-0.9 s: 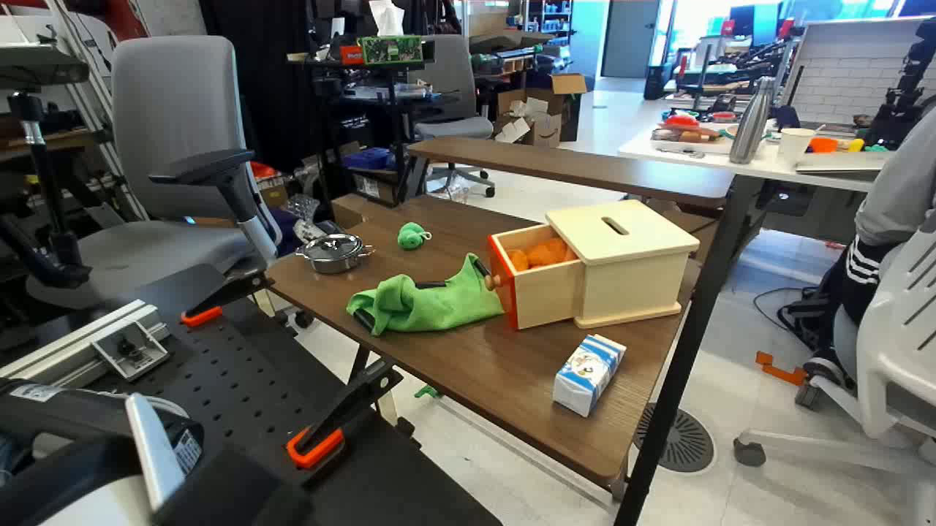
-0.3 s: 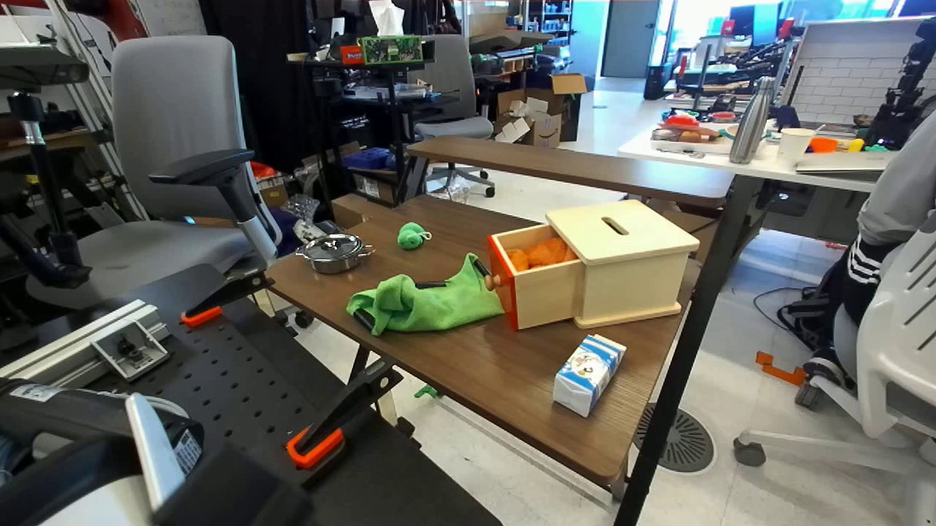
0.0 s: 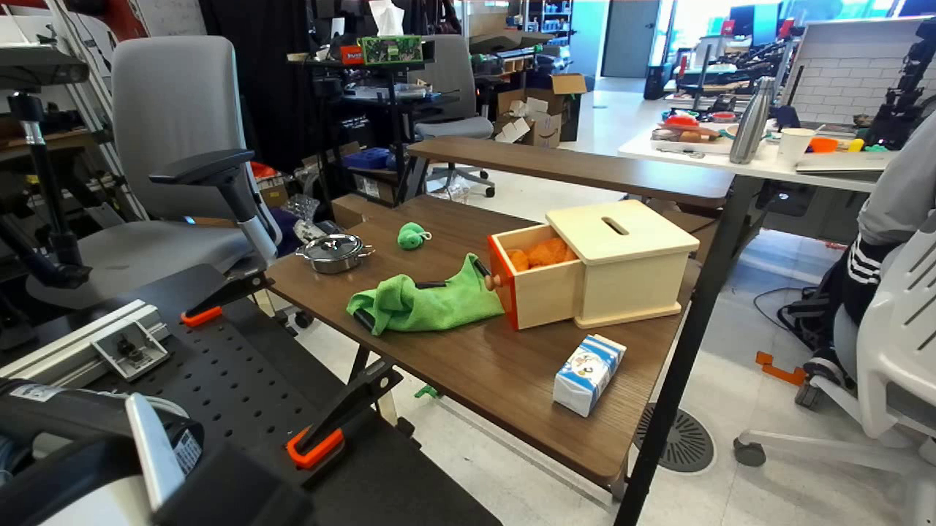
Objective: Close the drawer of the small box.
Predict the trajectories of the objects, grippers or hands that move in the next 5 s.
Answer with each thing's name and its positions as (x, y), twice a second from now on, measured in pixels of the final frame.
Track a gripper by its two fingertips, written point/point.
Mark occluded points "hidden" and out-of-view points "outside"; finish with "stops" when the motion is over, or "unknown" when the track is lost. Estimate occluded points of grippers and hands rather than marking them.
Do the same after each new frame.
wooden drawer with red front: (535, 276) (535, 276) (535, 276) (535, 276) (535, 276) (537, 276) (541, 275) (545, 273) (571, 269) (591, 265) (594, 264)
robot gripper: outside (394, 94)/(373, 77) (408, 209)/(389, 178) (409, 256)/(392, 222) (419, 286)/(403, 251) (447, 290)/(429, 255) (479, 293)/(460, 258) (511, 296)/(491, 261) (541, 294)/(520, 259) (564, 294)/(542, 259) (562, 294)/(540, 258)

